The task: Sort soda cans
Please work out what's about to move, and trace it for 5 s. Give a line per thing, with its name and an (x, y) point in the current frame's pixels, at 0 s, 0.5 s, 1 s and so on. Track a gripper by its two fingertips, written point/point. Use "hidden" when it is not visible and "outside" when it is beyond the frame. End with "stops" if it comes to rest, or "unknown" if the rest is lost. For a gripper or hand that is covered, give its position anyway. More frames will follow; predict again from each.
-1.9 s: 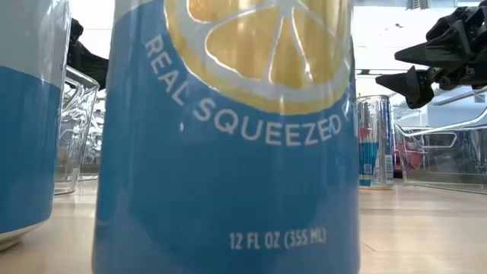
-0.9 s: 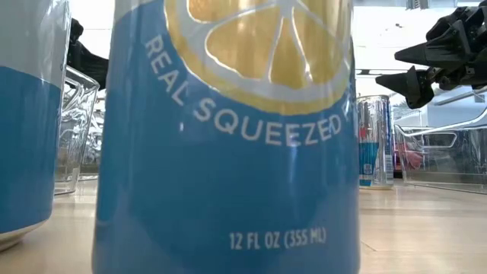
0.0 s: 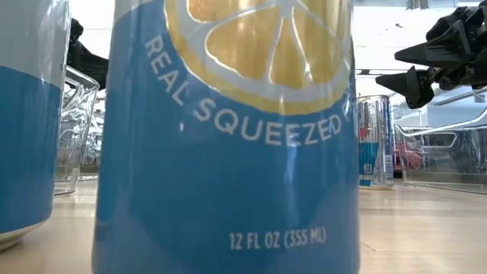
robot's left gripper: (138, 69)/(134, 61) (138, 69)/(134, 61) (138, 69)/(134, 61) (138, 69)/(134, 61) (137, 78)/(135, 50) (137, 80)/(135, 47) (136, 81)/(137, 49) (131, 84)/(139, 58) (119, 86)/(134, 66) (96, 79)/(120, 71) (74, 89)/(99, 94)

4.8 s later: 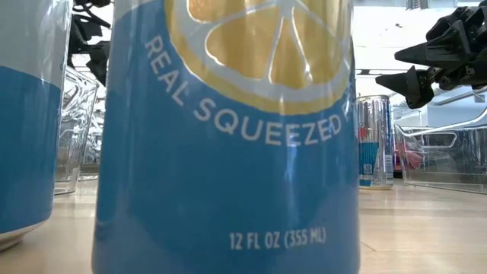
clear plastic bin: (85, 143) (85, 143) (85, 143) (85, 143) (85, 143) (87, 139) (93, 110) (106, 76) (133, 49) hidden hidden
robot's left gripper: (85, 78)/(109, 79) (58, 101)/(84, 108) (49, 131)/(77, 138) (52, 137)/(67, 142) (59, 139)/(60, 139) (62, 117)/(62, 117) (70, 85)/(70, 85) (98, 40)/(98, 40) (165, 18)/(165, 18) (227, 7)/(227, 7) (247, 3)/(247, 3)

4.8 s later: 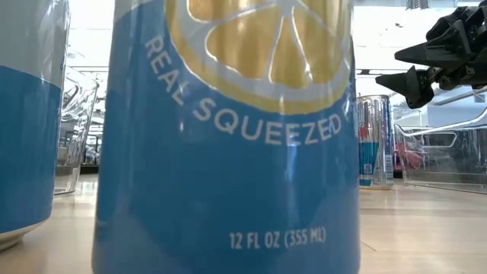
clear plastic bin: hidden hidden hidden hidden hidden hidden (288, 53) (317, 74) (325, 103) (333, 131) (334, 138)
robot's left gripper: outside (225, 27)/(225, 27) (213, 86)/(213, 86) (213, 109)/(213, 109) (217, 104)/(217, 104) (220, 97)/(220, 97) (235, 91)/(235, 91) (248, 110)/(248, 110) (247, 137)/(247, 137) (248, 138)/(260, 134) (247, 96)/(260, 90)

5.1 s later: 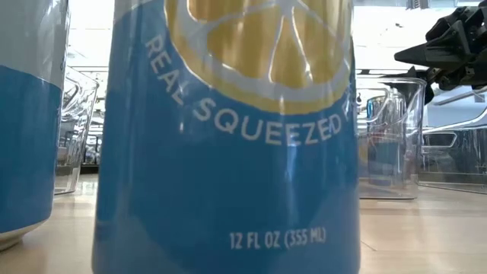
slim blue and silver Red Bull can: (386, 142) (386, 142) (386, 142) (386, 142) (386, 142) (386, 142) (386, 142) (386, 142) (386, 142) (374, 92) (360, 35)
robot's left gripper: (235, 85)/(247, 80) (199, 41)/(210, 35) outside outside outside (209, 21)/(214, 10) (178, 10)/outside (175, 2)/outside stops
robot's right gripper: (392, 58)/(375, 80) (392, 59)/(375, 80) (392, 59)/(375, 81) (388, 36)/(375, 72) (384, 7)/(379, 40) (374, 19)/(383, 37) (389, 43)/(389, 59) (379, 77)/(378, 92) (385, 102)/(381, 113) (390, 115)/(387, 120) (359, 19)/(363, 32)

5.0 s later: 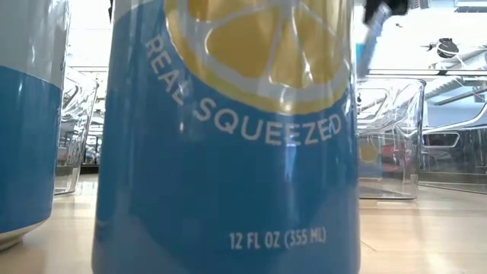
robot's right gripper: (364, 25)/(368, 37) (316, 55)/(317, 62) (283, 93)/(287, 99) (278, 119)/(284, 123) (277, 115)/(286, 120) (285, 92)/(295, 99) outside/(310, 16) outside/(278, 27) (264, 8)/(272, 31) (264, 2)/(271, 31) (263, 1)/(272, 35)

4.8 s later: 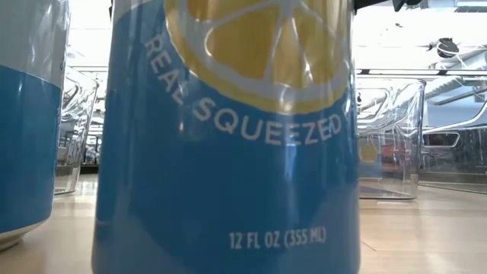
silver can with blue band: hidden hidden hidden hidden hidden hidden hidden (371, 43) (389, 58) (409, 87) (402, 114)
clear plastic bin: (455, 156) (455, 156) (455, 156) (455, 156) (455, 156) (455, 156) (455, 156) (455, 156) (455, 156) (453, 156) (440, 155)
robot's left gripper: (175, 3)/outside (175, 3)/outside (174, 2)/outside (174, 2)/outside (173, 1)/outside outside outside outside outside outside outside
robot's right gripper: outside/(271, 30) (221, 29)/(232, 58) (149, 71)/(171, 89) (136, 83)/(159, 99) (144, 86)/(157, 97) (181, 42)/(191, 57) (248, 25)/(257, 38) (338, 10)/(347, 25) (381, 41)/(395, 50) (388, 54)/(404, 60) (376, 91)/(396, 98)

